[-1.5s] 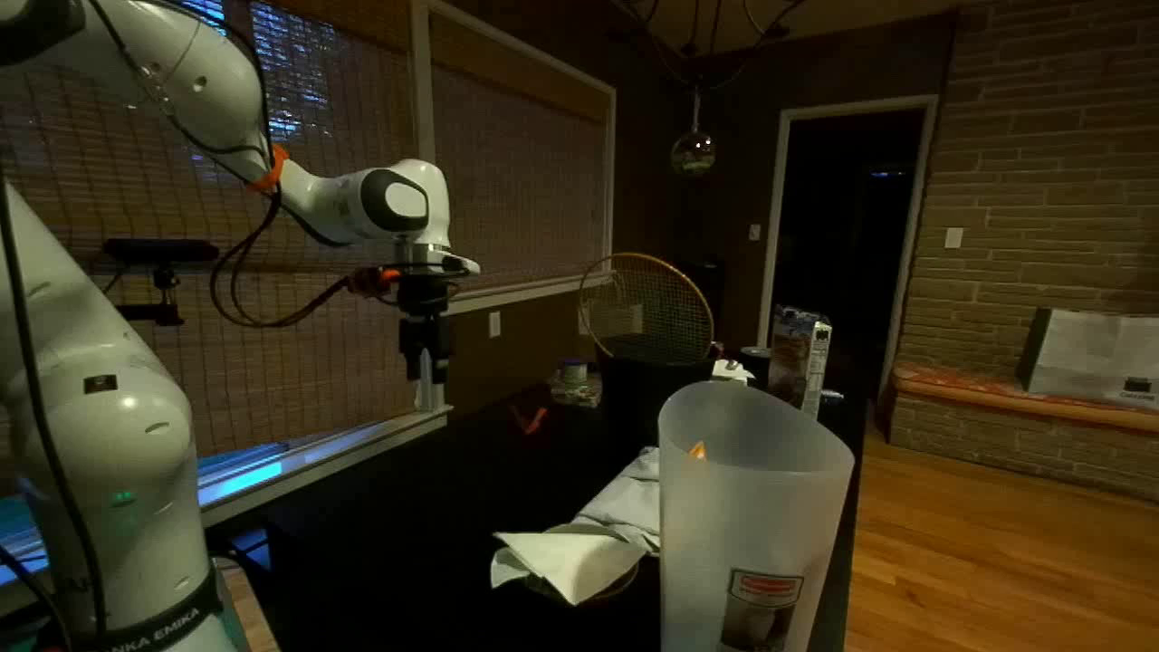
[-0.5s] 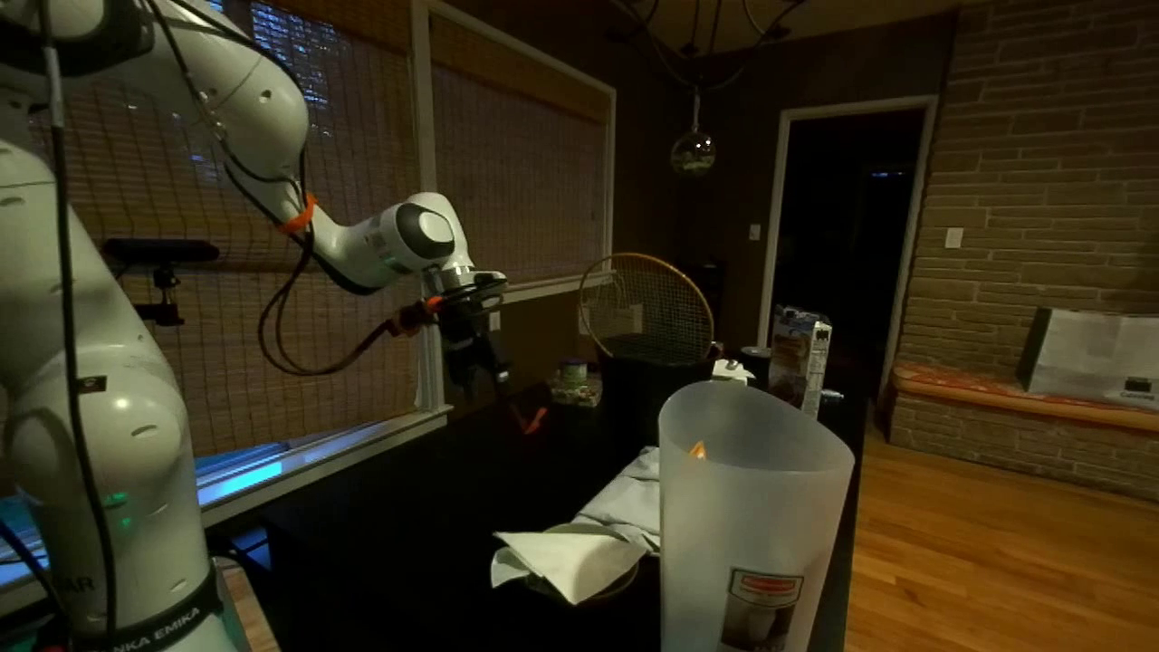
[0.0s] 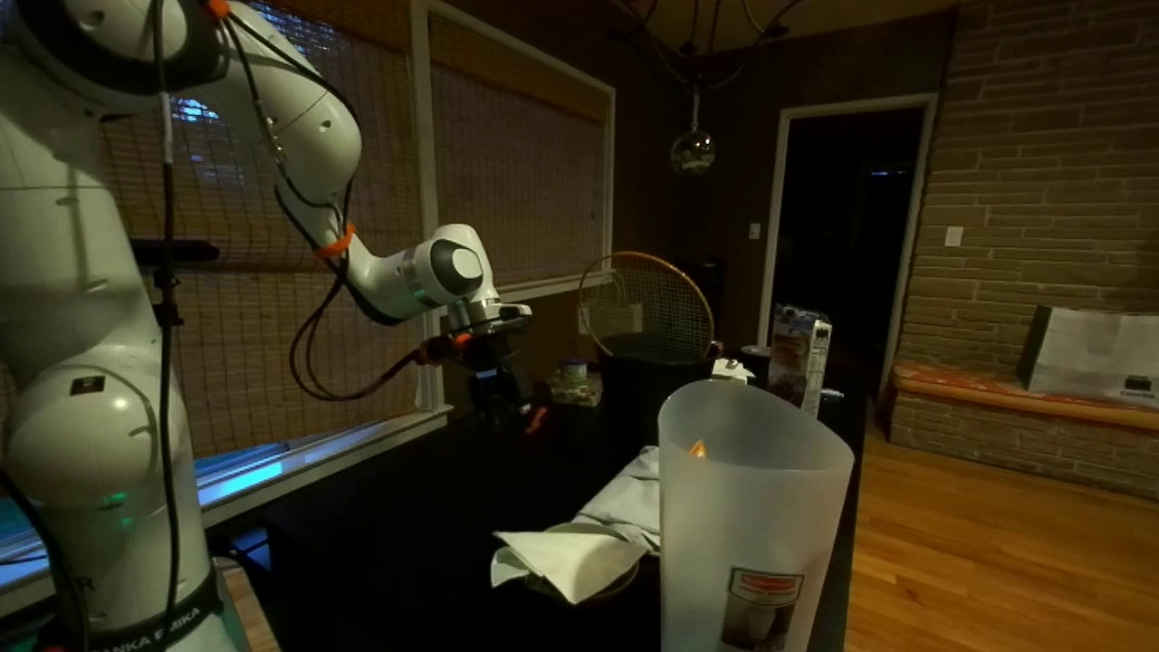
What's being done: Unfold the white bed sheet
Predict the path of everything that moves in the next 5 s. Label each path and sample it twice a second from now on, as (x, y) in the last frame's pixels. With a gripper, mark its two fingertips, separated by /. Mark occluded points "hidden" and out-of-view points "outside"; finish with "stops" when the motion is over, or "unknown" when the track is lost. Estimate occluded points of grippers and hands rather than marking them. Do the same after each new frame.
white bed sheet: (641, 498) (641, 498) (641, 498) (641, 498) (641, 498) (640, 498) (640, 498) (611, 493) (546, 473) (498, 464) (485, 465)
gripper: (528, 429)/(500, 431) (553, 433)/(527, 426) (603, 490)/(576, 480) (611, 497)/(584, 486) (622, 484)/(594, 476) (619, 496)/(595, 488) (619, 499)/(607, 495) (599, 490)/(597, 490) (521, 455)/(519, 454) (453, 464)/(442, 460) (459, 457)/(427, 447)

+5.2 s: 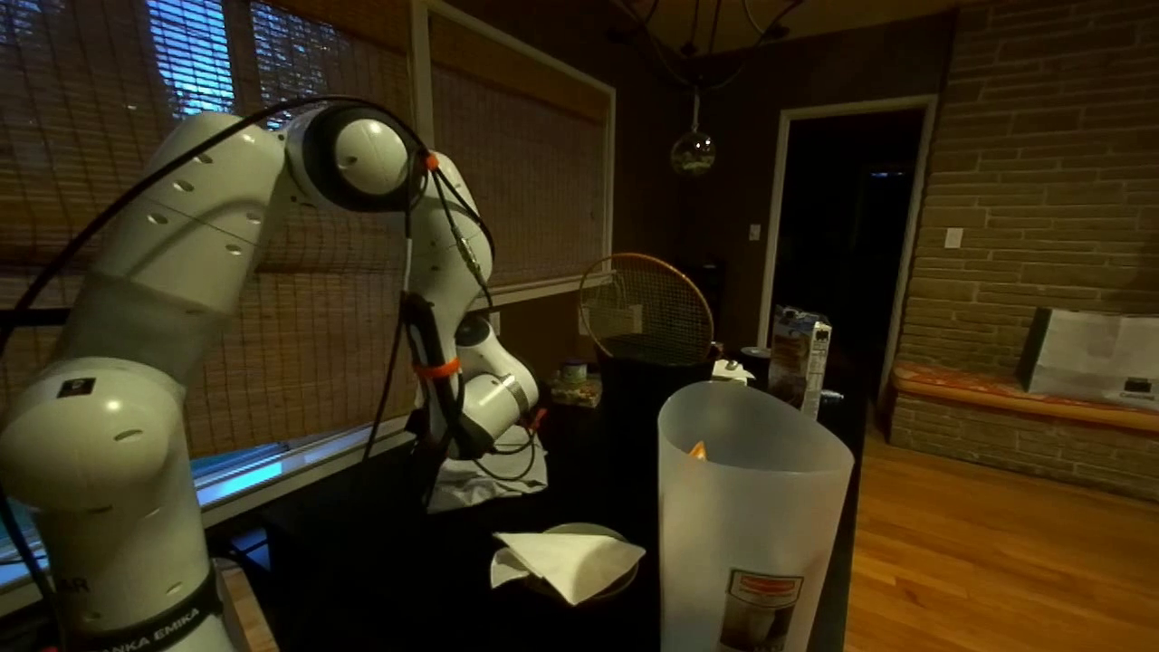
gripper: (477, 444)/(438, 430) (563, 457)/(526, 440) (576, 518)/(539, 499) (559, 470)/(519, 456) (552, 482)/(513, 467) (554, 481)/(519, 467) (555, 483)/(527, 468) (546, 495)/(523, 481) (554, 490)/(530, 475) (548, 488)/(541, 483) (533, 477)/(532, 477)

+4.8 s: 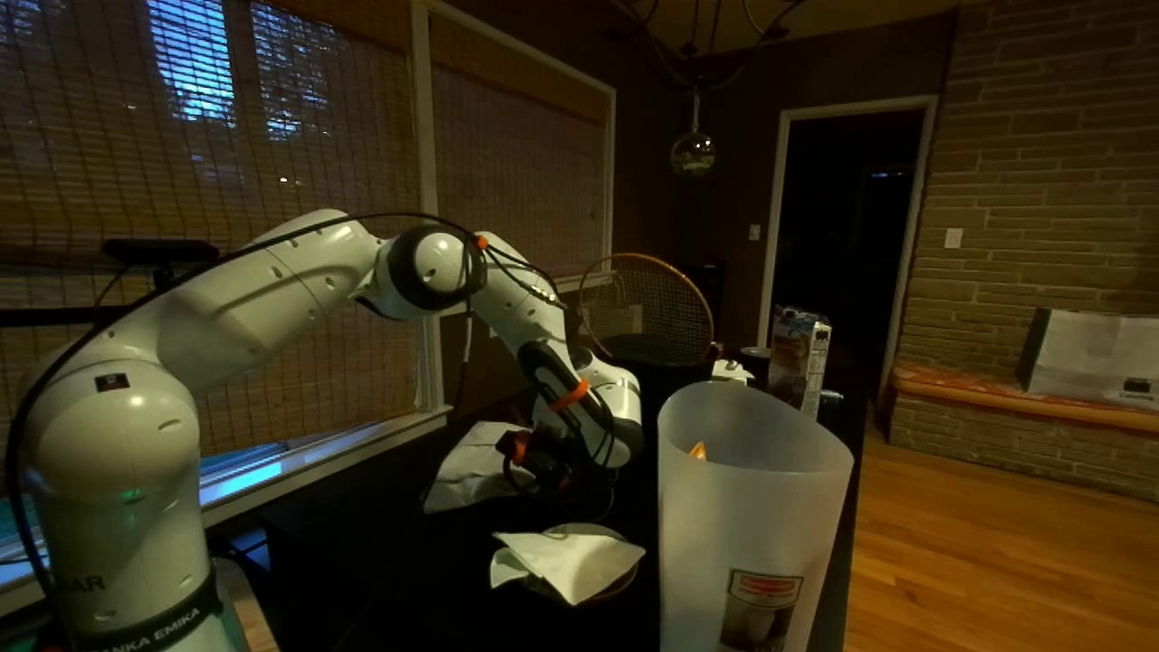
gripper: (540, 485)/(539, 485) (538, 441)/(537, 441) (499, 368)/(498, 368) (487, 367)/(486, 367) (461, 375)/(460, 375) (419, 392)/(408, 391) (435, 391)/(404, 393) (512, 403)/(470, 410) (527, 407)/(484, 415) (541, 437)/(503, 439) (549, 449)/(514, 448)

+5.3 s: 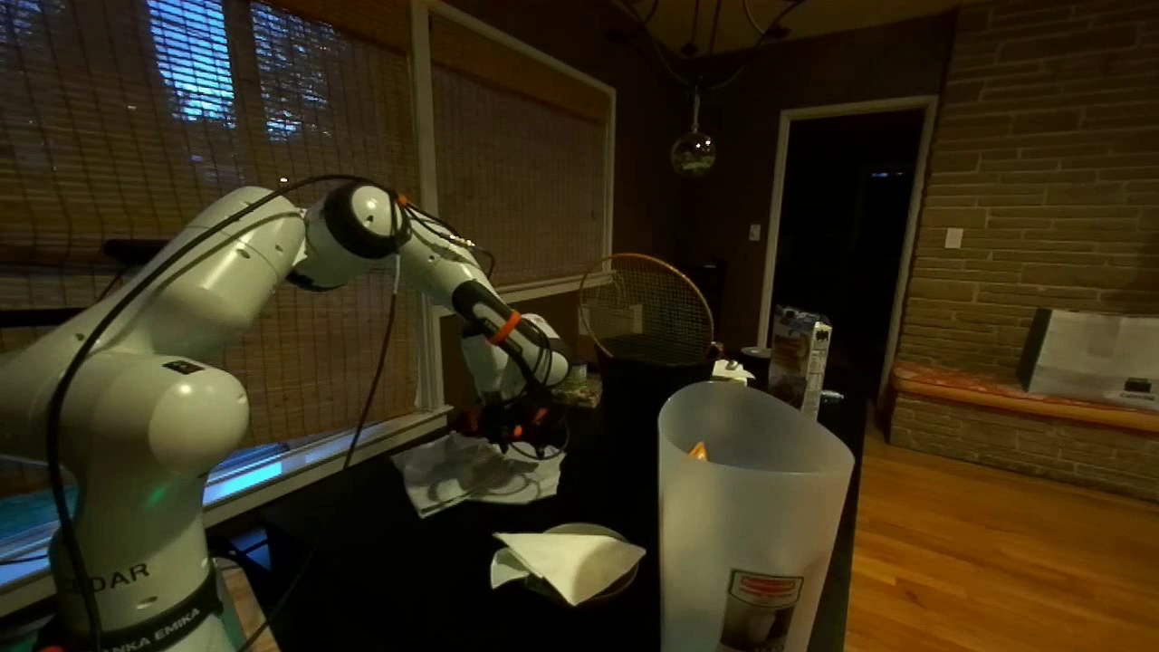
white bed sheet: (473, 471) (478, 477) (503, 493) (523, 496) (543, 500) (543, 500) (543, 500) (543, 500) (543, 500) (543, 500) (545, 490)
gripper: (540, 456)/(507, 451) (535, 489)/(503, 478) (557, 515)/(528, 501) (598, 508)/(569, 497) (581, 473)/(555, 458) (570, 487)/(554, 474) (569, 497)/(562, 489) (570, 502)/(562, 492) (571, 508)/(564, 499) (569, 503)/(568, 501) (539, 431)/(537, 430)

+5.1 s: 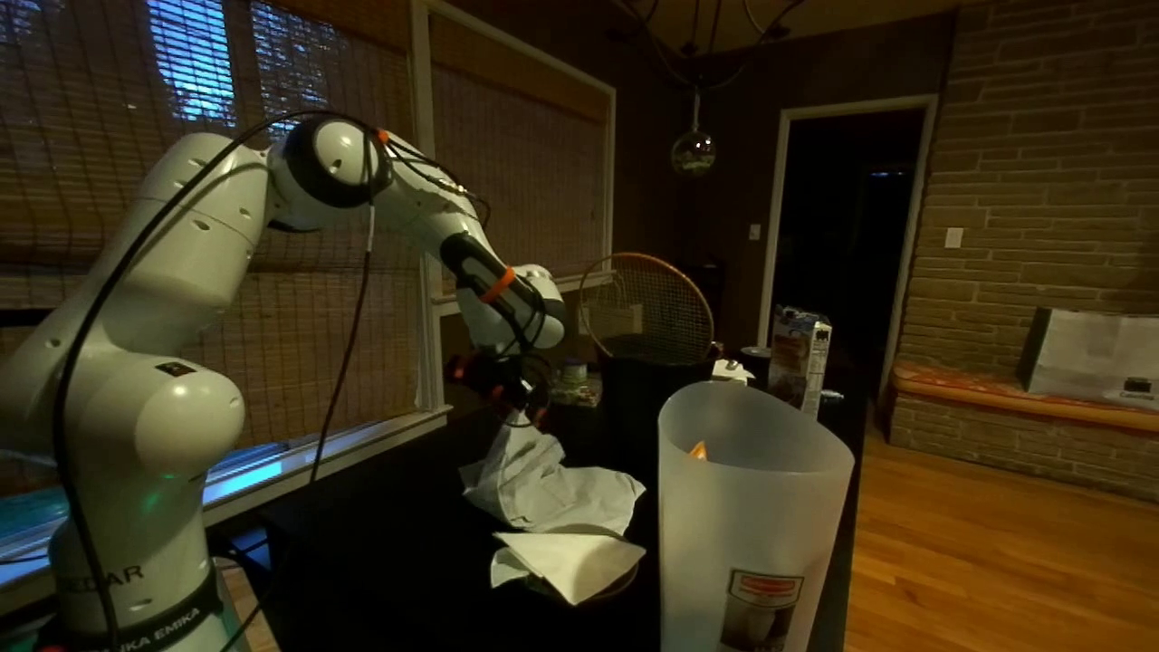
white bed sheet: (545, 487) (538, 480) (518, 460) (515, 464) (511, 468) (509, 471) (509, 471) (509, 471) (509, 471) (534, 480) (545, 487)
gripper: (520, 407)/(518, 406) (500, 388)/(498, 387) (440, 346)/(437, 346) (421, 342)/(407, 340) (499, 384)/(467, 385) (536, 420)/(501, 424) (540, 433)/(505, 436) (558, 477)/(523, 472) (562, 509)/(528, 499) (617, 535)/(585, 524) (630, 505)/(599, 498)

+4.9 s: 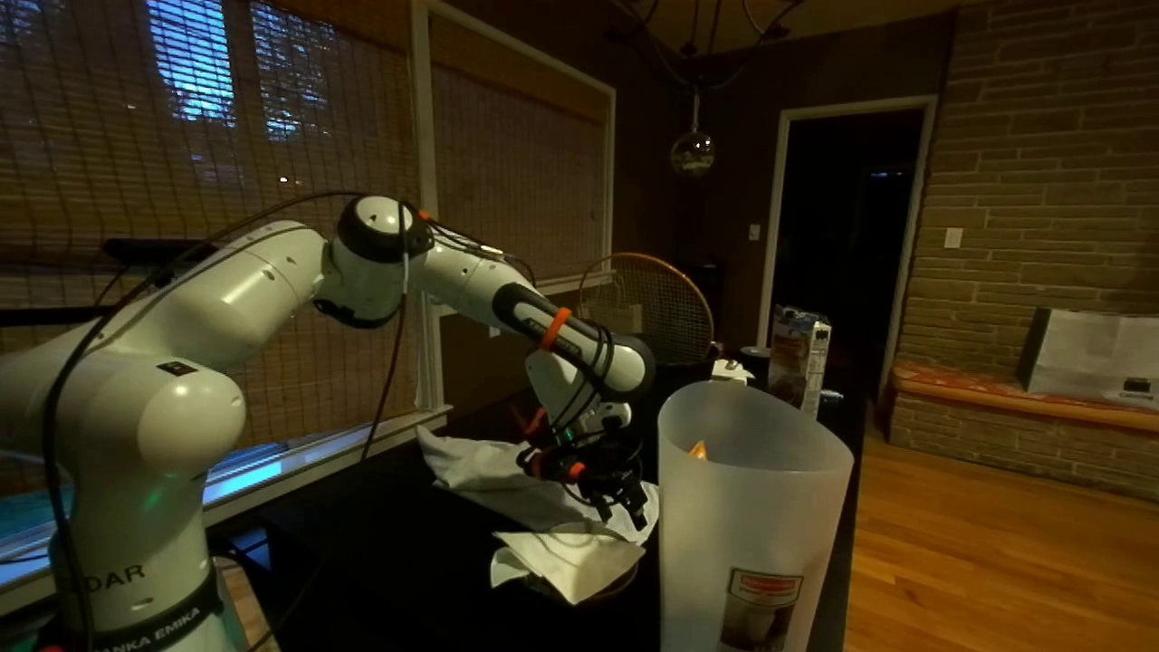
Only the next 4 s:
gripper: (639, 526)/(608, 518) (599, 442)/(568, 436) (566, 449)/(535, 440) (573, 454)/(547, 447) (586, 468)/(564, 463) (571, 465)/(567, 464) (545, 416)/(544, 416) (477, 348)/(476, 348) (474, 354)/(455, 355)

